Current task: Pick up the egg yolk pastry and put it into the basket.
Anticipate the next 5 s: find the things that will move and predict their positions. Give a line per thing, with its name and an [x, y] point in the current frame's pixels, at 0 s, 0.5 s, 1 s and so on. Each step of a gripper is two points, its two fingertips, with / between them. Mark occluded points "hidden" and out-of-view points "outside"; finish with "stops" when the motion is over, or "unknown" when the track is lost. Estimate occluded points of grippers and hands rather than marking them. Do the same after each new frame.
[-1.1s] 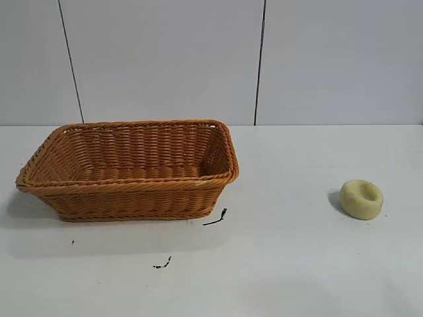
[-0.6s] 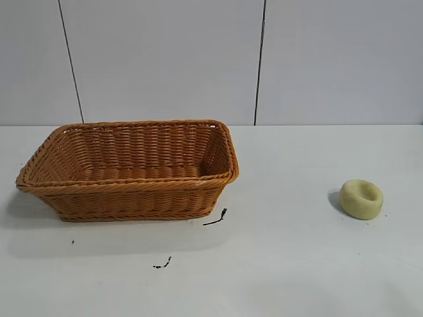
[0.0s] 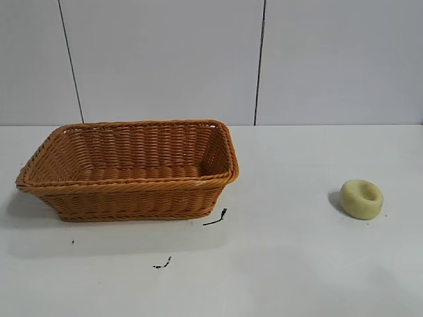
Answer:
yellow egg yolk pastry: [362, 199] [362, 199] [362, 199] [362, 199] [362, 199] [363, 199] [363, 192] [362, 174] [357, 74] [281, 62] [186, 96]
black robot gripper: outside outside outside [357, 148]/[420, 143] [347, 187]/[409, 184] [340, 206]/[391, 204] [348, 202]/[380, 200] [354, 184]/[370, 178] [348, 85]/[366, 77] [273, 73]/[289, 64] [180, 107]/[193, 98]

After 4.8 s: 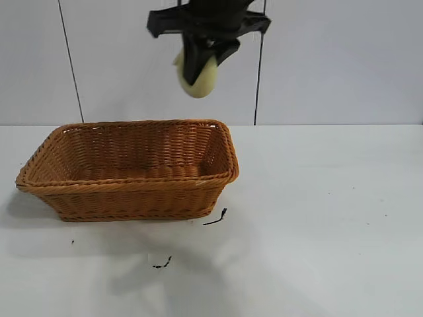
yellow egg yolk pastry: [196, 73] [164, 144] [160, 165] [159, 170] stops
black robot gripper: [190, 84]/[204, 74] [158, 153]/[171, 145] [137, 156]/[178, 146] [137, 95]/[190, 86] [222, 69]/[270, 61] [322, 67]/[373, 63] [355, 62]/[410, 59] outside outside outside outside

